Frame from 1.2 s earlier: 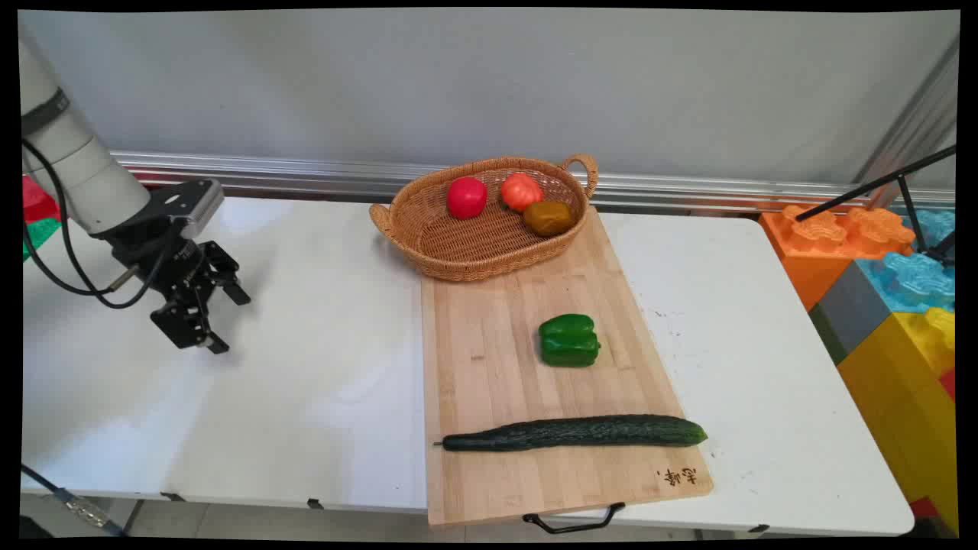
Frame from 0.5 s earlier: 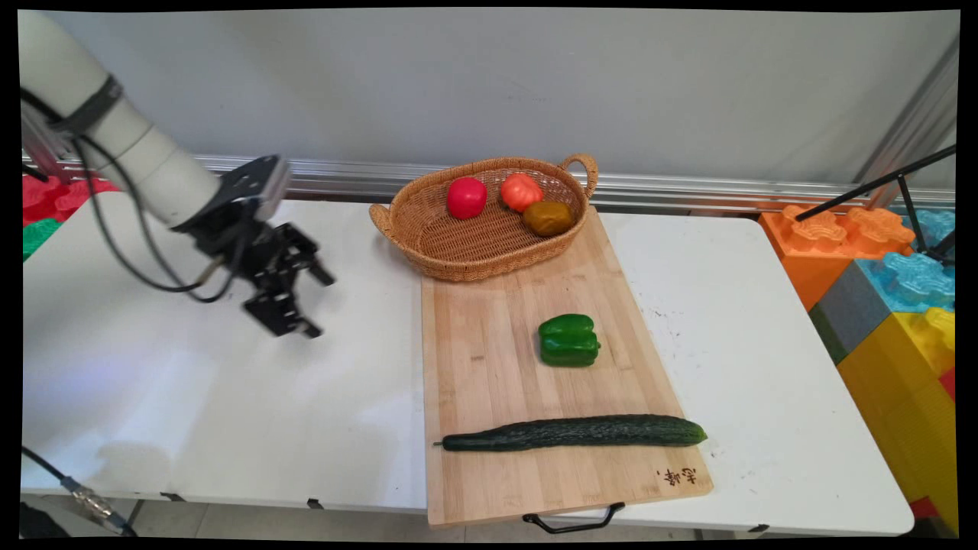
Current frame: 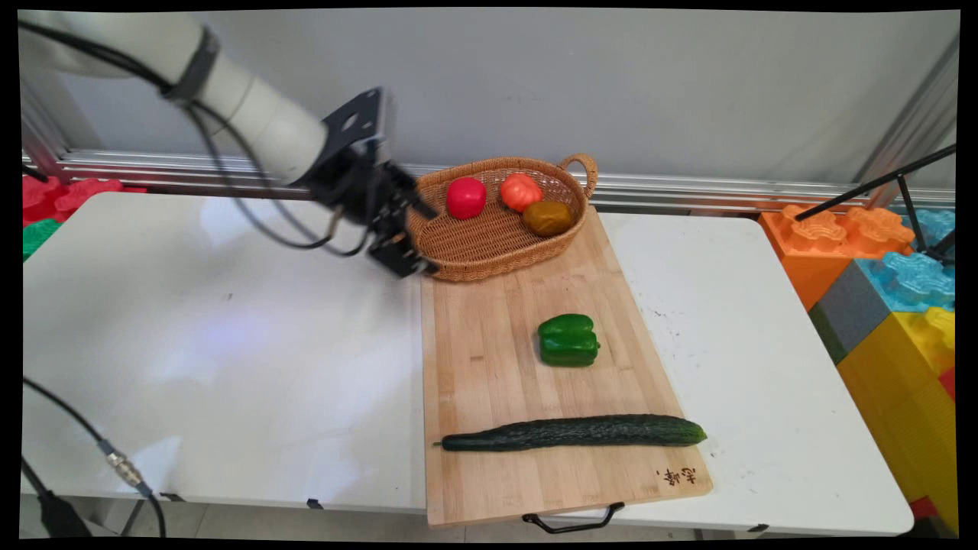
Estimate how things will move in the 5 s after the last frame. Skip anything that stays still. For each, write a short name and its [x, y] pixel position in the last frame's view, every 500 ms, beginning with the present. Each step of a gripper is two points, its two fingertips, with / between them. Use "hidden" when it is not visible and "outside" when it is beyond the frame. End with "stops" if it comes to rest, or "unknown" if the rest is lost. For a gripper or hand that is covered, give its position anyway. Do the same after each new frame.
brown kiwi fruit: [549, 217] [549, 217] [549, 217] [549, 217] [549, 217] [549, 215] [555, 204] [567, 181] [550, 193] [503, 240] [486, 307]
black two-finger gripper: [432, 215]/[434, 270] [483, 165]/[490, 217] [513, 164]/[524, 213] [535, 176]/[549, 222] [546, 188]/[559, 229] [549, 196]/[561, 228] [555, 190]/[565, 218] [570, 167]/[580, 198] [552, 177]/[561, 211] [506, 222]/[513, 259] [491, 289]/[494, 325]

